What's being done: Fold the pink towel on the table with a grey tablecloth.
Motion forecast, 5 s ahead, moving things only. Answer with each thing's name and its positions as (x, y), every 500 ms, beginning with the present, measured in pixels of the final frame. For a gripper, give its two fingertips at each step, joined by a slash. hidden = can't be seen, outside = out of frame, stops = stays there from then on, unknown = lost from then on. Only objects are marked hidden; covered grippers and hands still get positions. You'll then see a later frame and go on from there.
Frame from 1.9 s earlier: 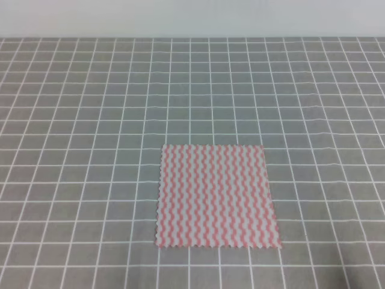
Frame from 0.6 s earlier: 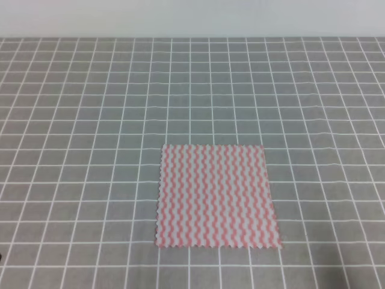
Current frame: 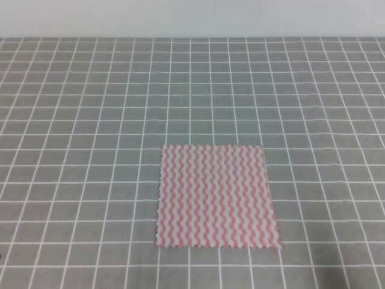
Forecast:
left gripper: outside outside (20, 230)/(6, 285) (55, 213)/(41, 258) (120, 197)/(109, 230) (158, 192)/(150, 221) (161, 197)/(153, 225) (161, 198)/(153, 226) (162, 198)/(153, 228) (162, 198)/(153, 231) (161, 197)/(152, 235)
right gripper: outside outside outside (367, 211)/(365, 222) (317, 219)/(317, 230) (275, 223)/(277, 236) (265, 224)/(266, 242) (257, 220)/(259, 240) (259, 222)/(262, 241) (258, 224)/(265, 242) (258, 225)/(268, 243)

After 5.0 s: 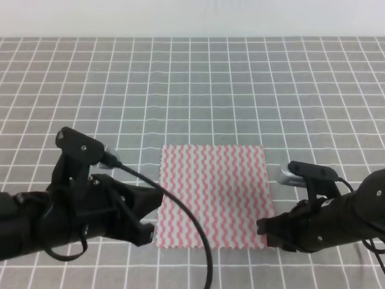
pink zigzag towel: (215, 196) (211, 190) (209, 186) (209, 184) (210, 183) (210, 182) (211, 182) (212, 178) (213, 175) (214, 173) (214, 171)
left gripper: (161, 197)/(152, 235) (173, 216)/(148, 272) (173, 222)/(149, 274) (168, 214)/(170, 241) (167, 216)/(170, 236) (167, 220)/(169, 232) (166, 223)/(168, 229) (168, 197)/(166, 202) (171, 177)/(167, 182) (172, 170)/(169, 175) (170, 161)/(167, 166)
right gripper: (258, 225)/(268, 243) (252, 195)/(260, 207) (245, 181)/(254, 192) (246, 177)/(254, 188) (246, 176)/(254, 188) (246, 176)/(254, 188) (246, 176)/(254, 188) (247, 171)/(255, 183) (246, 163)/(254, 177) (245, 155)/(253, 170) (240, 146)/(249, 161)

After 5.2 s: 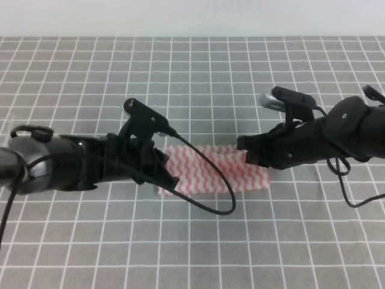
left gripper: (168, 157)/(166, 163) (168, 163)/(166, 167) (169, 161)/(167, 166) (170, 159)/(168, 165) (171, 158)/(168, 163) (175, 145)/(174, 156) (179, 131)/(179, 150) (188, 129)/(189, 153) (195, 157)/(197, 179) (193, 156)/(196, 178) (191, 139)/(195, 162)
right gripper: (238, 142)/(247, 158) (239, 144)/(248, 161) (241, 143)/(249, 160) (242, 143)/(251, 160) (244, 142)/(253, 159) (244, 142)/(253, 159) (244, 143)/(253, 159) (244, 143)/(253, 159) (245, 140)/(253, 156) (250, 130)/(254, 145) (253, 124)/(256, 141)

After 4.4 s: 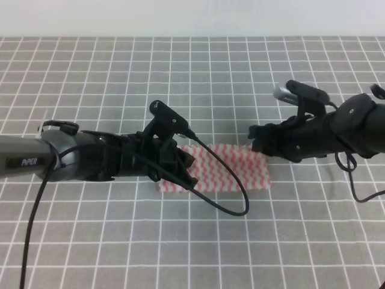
left gripper: (194, 159)/(196, 181) (191, 143)/(195, 166) (189, 126)/(195, 150) (186, 110)/(194, 134) (185, 163)/(197, 184) (191, 181)/(197, 191) (173, 167)/(174, 176) (171, 179)/(173, 187) (180, 155)/(179, 163) (181, 157)/(178, 167) (180, 165)/(176, 176)
right gripper: (250, 131)/(253, 146) (253, 125)/(256, 142) (256, 120)/(258, 138) (259, 114)/(261, 134) (228, 141)/(233, 161) (229, 156)/(236, 177) (242, 152)/(253, 173) (242, 161)/(253, 183) (245, 141)/(256, 161) (248, 141)/(256, 161) (250, 144)/(256, 166)

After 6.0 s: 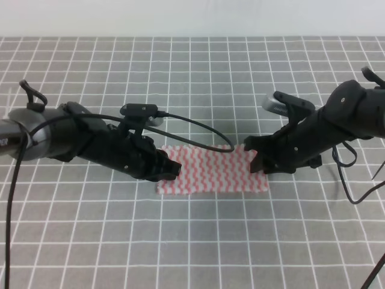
pink zigzag towel: (212, 169) (212, 168) (200, 167) (200, 167) (195, 166) (188, 167) stops
left gripper: (180, 165)/(176, 176) (180, 166)/(176, 177) (182, 163)/(178, 175) (167, 152)/(165, 161) (170, 161)/(167, 169) (173, 163)/(171, 172) (164, 158)/(162, 167) (160, 156)/(158, 165) (159, 156)/(157, 164) (159, 155)/(157, 164) (160, 149)/(157, 157)
right gripper: (245, 143)/(251, 168) (244, 134)/(251, 160) (223, 123)/(223, 150) (221, 123)/(222, 150) (206, 119)/(206, 145) (180, 125)/(180, 151) (177, 130)/(178, 155) (176, 134)/(178, 159) (173, 139)/(176, 164) (171, 141)/(172, 166) (168, 138)/(166, 165)

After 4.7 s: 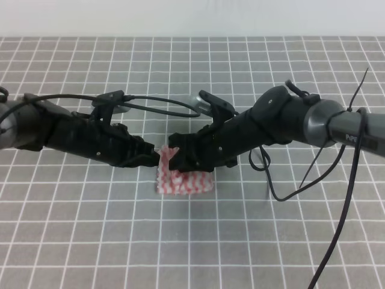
left gripper: (159, 155)/(157, 164) (160, 142)/(158, 151) (181, 148)/(178, 157) (178, 160)/(174, 170) (175, 156)/(170, 167) (176, 163)/(170, 176) (176, 164)/(170, 177) (176, 166)/(169, 179) (174, 175)/(167, 190) (177, 129)/(174, 137) (178, 146)/(174, 154)
right gripper: (170, 140)/(170, 166) (167, 137)/(163, 164) (198, 124)/(194, 155) (206, 132)/(209, 164) (205, 137)/(210, 168) (199, 144)/(205, 173) (199, 145)/(208, 173) (199, 147)/(209, 176) (196, 154)/(206, 182) (190, 120)/(199, 143) (202, 127)/(211, 152)

